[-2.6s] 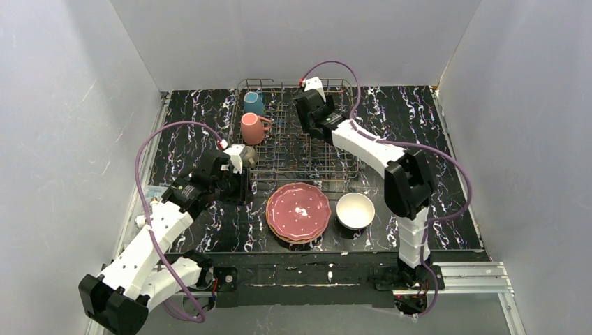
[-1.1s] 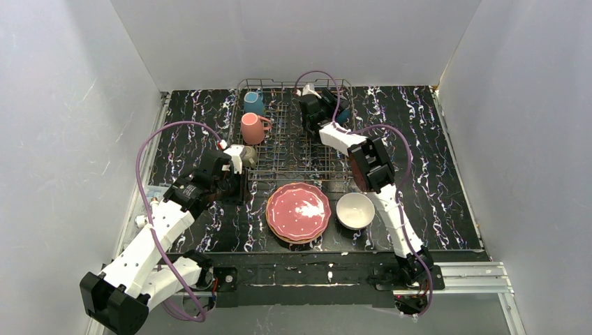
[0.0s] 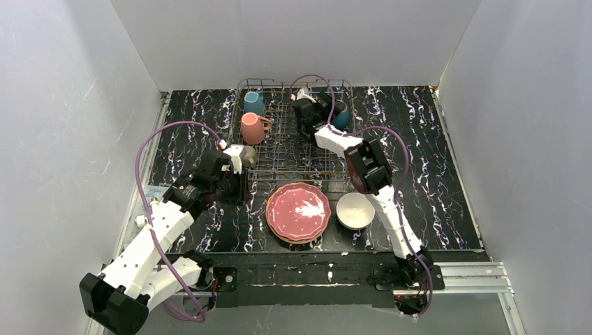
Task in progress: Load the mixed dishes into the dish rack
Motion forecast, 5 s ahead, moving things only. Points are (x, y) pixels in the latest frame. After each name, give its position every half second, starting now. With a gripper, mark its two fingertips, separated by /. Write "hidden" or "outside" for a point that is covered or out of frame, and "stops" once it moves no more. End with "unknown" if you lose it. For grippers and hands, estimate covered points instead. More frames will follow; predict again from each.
teal bowl: (338, 115) (337, 115) (334, 117) (333, 118) (333, 119) (333, 119) (332, 121) (330, 122) stops
robot's left gripper: (246, 195)/(251, 197) (246, 195)/(251, 197) (245, 195)/(250, 196) (245, 195)/(250, 196) (245, 195)/(250, 196) (245, 195)/(250, 196) (245, 195)/(250, 196) (245, 195)/(250, 196) (245, 195)/(250, 196) (242, 194)/(252, 196) (232, 191)/(255, 196)
robot's right gripper: (331, 116)/(345, 103) (330, 117)/(344, 104) (326, 121)/(340, 107) (327, 123)/(340, 108) (327, 119)/(341, 104) (324, 125)/(339, 110) (321, 130)/(335, 114) (321, 127)/(335, 112) (321, 131)/(337, 116) (321, 121)/(342, 108) (330, 135)/(352, 124)

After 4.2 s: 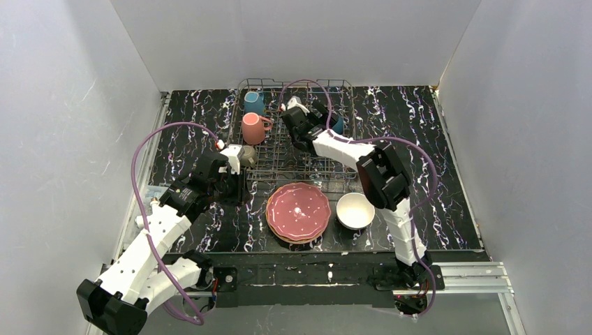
robot's left gripper: (245, 195)/(250, 196) (241, 193)/(253, 196) (231, 190)/(256, 196) (226, 189)/(252, 194) (226, 189)/(252, 194) (226, 188)/(252, 194) (226, 188)/(252, 194) (227, 188)/(252, 194) (227, 189)/(253, 194) (232, 192)/(257, 198) (238, 194)/(261, 201)
robot's right gripper: (321, 130)/(338, 115) (322, 124)/(344, 111) (331, 135)/(354, 124) (343, 153)/(365, 146) (350, 175)/(371, 170) (358, 197)/(379, 195) (365, 210)/(384, 212) (367, 214)/(380, 218) (370, 214)/(373, 215) (370, 214)/(371, 215) (371, 205)/(373, 205)

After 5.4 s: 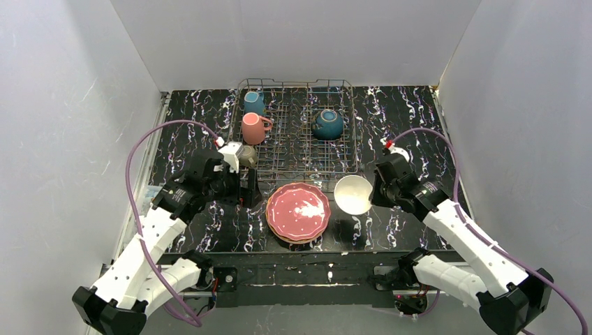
white bowl: (353, 194) (337, 197) (315, 196) (293, 198) (281, 200) (274, 203) (271, 204) (269, 204) (268, 204) (267, 203) (265, 196)
robot's left gripper: (239, 191)/(262, 198) (239, 187)/(262, 195) (238, 190)/(262, 197) (240, 193)/(264, 198) (244, 196)/(266, 202) (244, 198)/(261, 202) (250, 200)/(256, 202) (254, 202)/(254, 202) (252, 202)/(252, 203) (251, 199)/(252, 199) (253, 195)/(253, 195)
robot's right gripper: (371, 197)/(372, 197) (358, 196)/(359, 196) (330, 194)/(331, 193) (307, 193)/(309, 193) (292, 196)/(294, 195) (289, 197)/(290, 196) (288, 198)/(289, 197) (287, 198)/(288, 197) (279, 196)/(293, 192) (278, 199)/(304, 190) (277, 199)/(300, 193)

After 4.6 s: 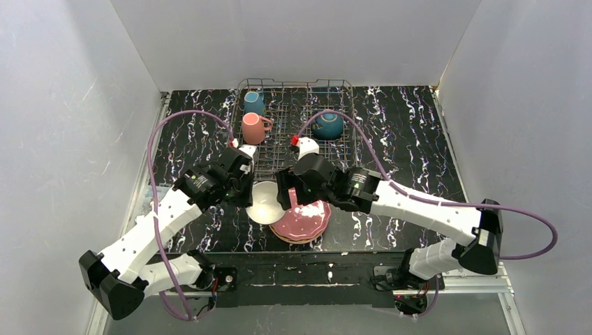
white bowl: (266, 203) (266, 195) (267, 190) (269, 187) (271, 186) (272, 186) (272, 185) (274, 182) (278, 177) (282, 172) hidden
robot's left gripper: (251, 200)/(252, 200) (252, 195)/(253, 195) (257, 191)/(257, 191) (259, 188)/(260, 188) (262, 189)/(262, 189) (263, 189)/(264, 189) (264, 189)/(264, 189) (264, 189)/(264, 189) (261, 190)/(265, 189) (251, 187)/(263, 186) (242, 182)/(256, 183)
robot's right gripper: (278, 199)/(304, 189) (278, 200)/(302, 193) (270, 195)/(291, 192) (271, 192)/(290, 193) (275, 189)/(289, 193) (278, 186)/(289, 191) (279, 184)/(288, 189) (279, 184)/(288, 189) (279, 185)/(290, 190) (280, 179)/(295, 182) (281, 167)/(302, 168)

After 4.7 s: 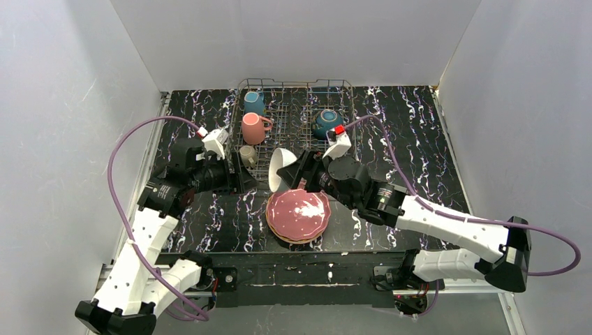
white bowl: (284, 170) hidden hidden hidden hidden (329, 143) stops
robot's left gripper: (243, 182)/(257, 183) (241, 189)/(254, 190) (243, 197)/(254, 198) stops
robot's right gripper: (280, 170)/(299, 171) (289, 153)/(313, 153) (300, 144)/(326, 142) (305, 143)/(329, 138) (310, 144)/(332, 136) (317, 147)/(336, 137) (320, 147)/(337, 137) (320, 150)/(337, 139) stops

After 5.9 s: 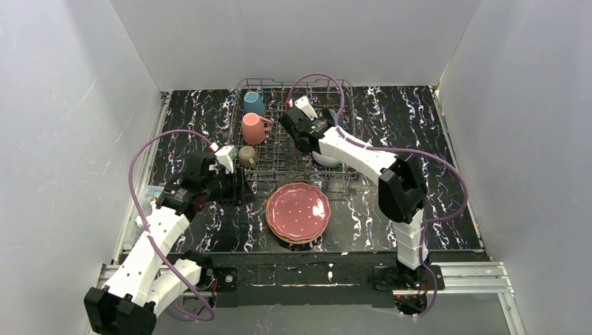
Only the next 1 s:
robot's right gripper: (315, 144)/(338, 133) (316, 145)/(340, 135) (315, 153)/(341, 145)

